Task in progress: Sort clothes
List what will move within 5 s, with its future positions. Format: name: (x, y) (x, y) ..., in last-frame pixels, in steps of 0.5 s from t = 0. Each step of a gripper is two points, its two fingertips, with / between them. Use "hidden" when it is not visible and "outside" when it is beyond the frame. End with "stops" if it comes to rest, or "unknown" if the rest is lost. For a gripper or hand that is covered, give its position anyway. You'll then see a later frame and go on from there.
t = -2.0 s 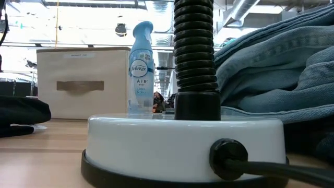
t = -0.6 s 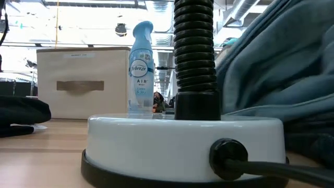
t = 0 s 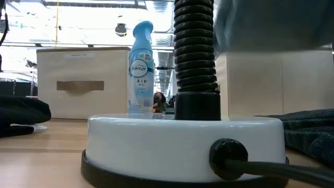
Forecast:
light blue jeans: (277, 16) (282, 55) (279, 47) (270, 33) (261, 18) (257, 16) (273, 24) (266, 25) (267, 29) (272, 36) (276, 42)
robot's right gripper: outside outside outside outside outside outside outside outside outside (237, 25)/(238, 24) (242, 59)/(242, 58)

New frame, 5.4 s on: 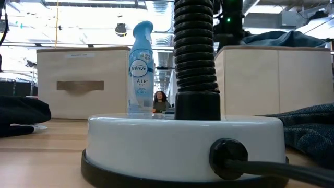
light blue jeans: (279, 47) (285, 48) (288, 48) (289, 48) (293, 47) stops
black garment: (19, 115) (19, 115) (19, 115) (19, 115) (19, 115) (19, 115) (19, 115) (18, 115) (15, 114) (11, 113) (14, 106)
robot's left gripper: outside outside outside outside outside outside outside (8, 32)/(4, 23) outside outside outside
robot's right gripper: (233, 63)/(235, 62) (232, 38)/(241, 39) (254, 35)/(259, 35) (246, 59)/(246, 59) (242, 46)/(242, 46) outside outside outside outside outside outside

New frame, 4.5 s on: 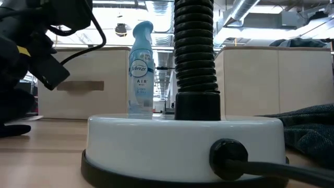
black garment: (11, 113) (14, 106) (27, 80) (27, 80) (37, 83) (43, 60) (62, 29) (87, 12) (85, 18) (100, 27) (107, 40)
robot's left gripper: outside outside (21, 1)/outside (27, 24)/(27, 22) (34, 36)/(34, 35) outside outside outside outside outside (120, 16)/(120, 16)

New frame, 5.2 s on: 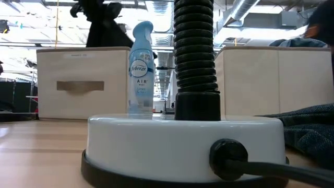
dark blue jeans: (309, 132) (309, 132) (309, 132) (309, 132) (309, 132) (310, 129) (311, 120) (308, 117) (305, 115) (300, 95) (294, 65)
robot's left gripper: (111, 30)/(111, 30) (106, 43)/(110, 42) (104, 48)/(117, 41) (107, 46)/(119, 38) (107, 46)/(119, 38) (107, 46)/(119, 38) (107, 46)/(120, 38) (107, 46)/(120, 38) (107, 46)/(120, 38) (107, 46)/(120, 38) (112, 43)/(123, 33)
robot's right gripper: outside outside outside outside/(328, 39) outside outside outside outside outside outside outside

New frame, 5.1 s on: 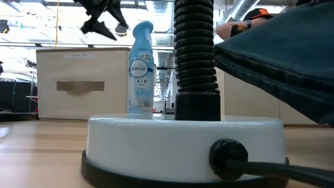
dark blue jeans: (292, 58) (289, 54) (287, 50) (284, 49) (276, 57) (255, 65) (237, 66) (231, 66) (232, 66) (235, 67) (231, 67)
robot's left gripper: (118, 39)/(128, 27) (126, 31)/(133, 17) (125, 31)/(133, 17) (125, 31)/(133, 17) (125, 31)/(133, 17) (126, 30)/(134, 16) (127, 21)/(134, 4) outside outside outside outside

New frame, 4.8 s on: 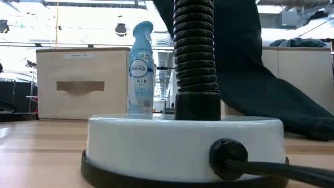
dark blue jeans: (237, 67) (221, 67) (206, 69) (202, 73) (208, 81) (211, 85) (211, 85) (211, 85) (212, 83) (214, 78) (204, 65)
robot's right gripper: outside outside outside outside outside outside outside/(191, 10) (195, 37)/(197, 45) (194, 51)/(197, 60) (191, 52)/(191, 53) (174, 11)/(174, 11)

